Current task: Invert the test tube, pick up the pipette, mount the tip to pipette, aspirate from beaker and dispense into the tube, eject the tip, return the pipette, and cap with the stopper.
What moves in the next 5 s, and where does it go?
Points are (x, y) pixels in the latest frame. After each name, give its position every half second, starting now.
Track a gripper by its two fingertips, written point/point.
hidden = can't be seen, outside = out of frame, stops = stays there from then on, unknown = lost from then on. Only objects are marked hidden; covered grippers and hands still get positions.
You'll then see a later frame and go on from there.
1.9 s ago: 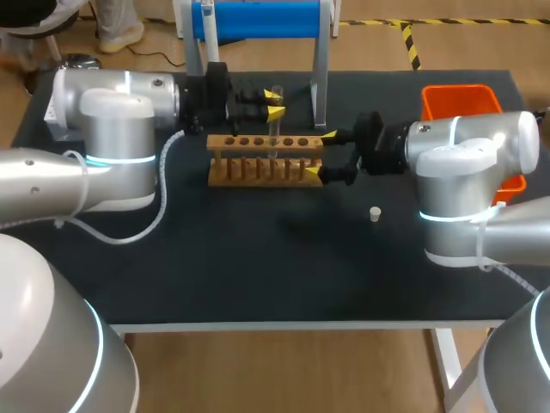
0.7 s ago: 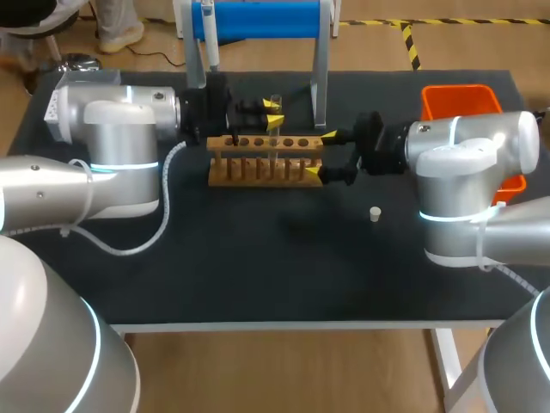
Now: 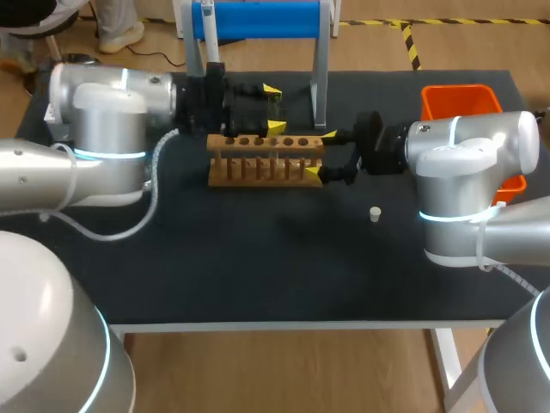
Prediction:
robot's left gripper: (282, 97)/(286, 123) (235, 88)/(237, 117) (216, 93)/(223, 126) (230, 90)/(239, 124) (245, 88)/(257, 120) (258, 88)/(271, 118) (269, 88)/(280, 117) (275, 99)/(279, 109) (278, 97)/(280, 103) stops

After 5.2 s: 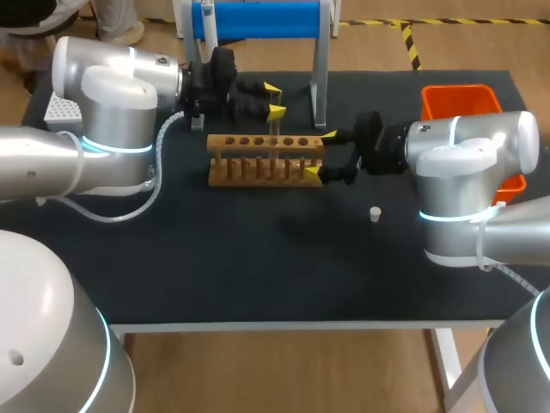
robot's left gripper: (281, 95)/(285, 109) (268, 88)/(275, 115) (228, 92)/(239, 120) (195, 106)/(212, 135) (194, 107)/(212, 136) (141, 104)/(167, 128) (75, 95)/(109, 111) (61, 89)/(98, 100) (55, 87)/(92, 94) (61, 85)/(99, 90) (66, 92)/(103, 96)

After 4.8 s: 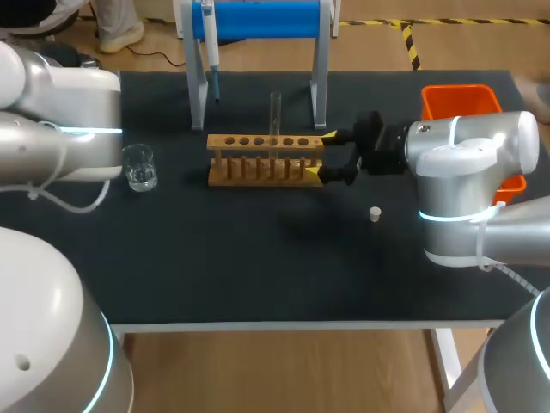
robot's left gripper: (64, 89)/(101, 94) (70, 94)/(99, 97) (73, 96)/(98, 98) (72, 94)/(96, 96) (71, 89)/(94, 92) (74, 90)/(92, 92) (75, 90)/(91, 91) (75, 91)/(90, 92) (81, 92)/(84, 92) (81, 90)/(84, 90) (76, 81)/(79, 81)

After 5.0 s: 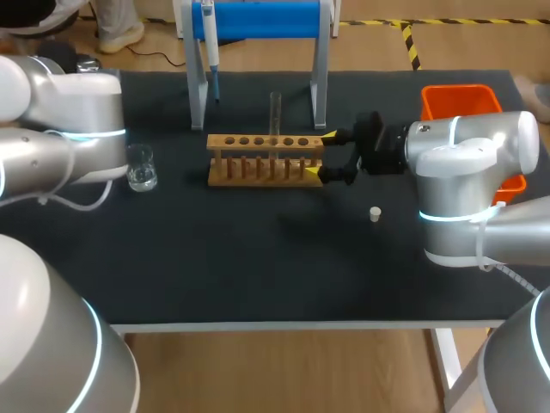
blue pipette tip: hidden hidden hidden (157, 69) (192, 100) (189, 105) (210, 111) (239, 117) (264, 118) (279, 114) (293, 110)
robot's left gripper: (76, 81)/(79, 81) (72, 68)/(75, 68) (85, 53)/(88, 54) (140, 48)/(143, 50) (206, 90)/(208, 92) (191, 90)/(193, 93) (204, 95)/(206, 98) (246, 105)/(247, 107) (271, 111)/(272, 113) (286, 103)/(288, 105) (301, 97)/(302, 100)

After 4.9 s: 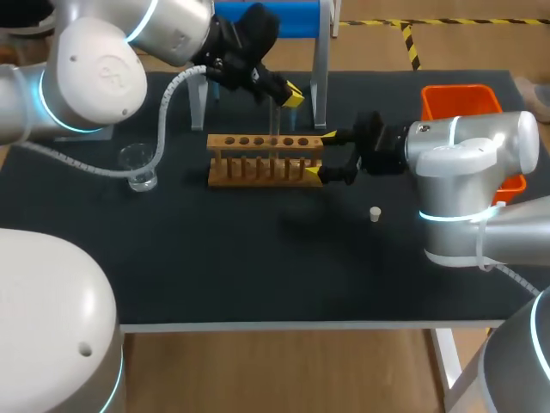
robot's right gripper: (305, 171)/(318, 143) (305, 171)/(318, 143) (322, 170)/(331, 138) (347, 158)/(346, 125) (347, 144)/(339, 113) (328, 142)/(325, 109) (303, 139)/(304, 105) (285, 127)/(285, 95) (280, 122)/(278, 98) (283, 118)/(281, 108) (284, 115)/(284, 113)

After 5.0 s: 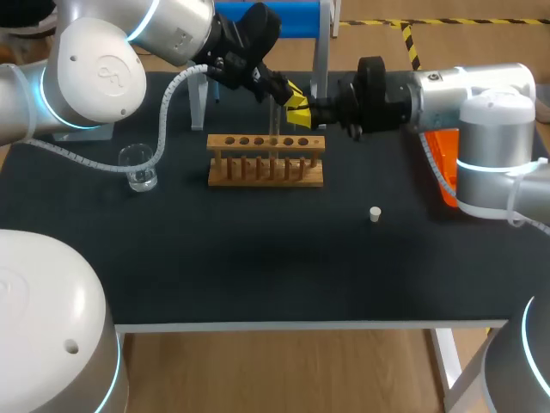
blue pipette tip: (295, 108) (318, 114) (383, 135) (415, 152) (423, 157) stops
robot's left gripper: (301, 97)/(302, 100) (296, 87)/(307, 110) (295, 83)/(309, 114) (295, 83)/(309, 114) (295, 83)/(309, 114) (278, 84)/(296, 112) (201, 74)/(232, 95) (169, 63)/(210, 78) (170, 65)/(214, 75) (171, 64)/(216, 69) (180, 53)/(224, 58)
robot's right gripper: (284, 115)/(284, 113) (308, 117)/(308, 115) (374, 139)/(373, 137) (407, 155)/(406, 153) (411, 159)/(411, 157) stops

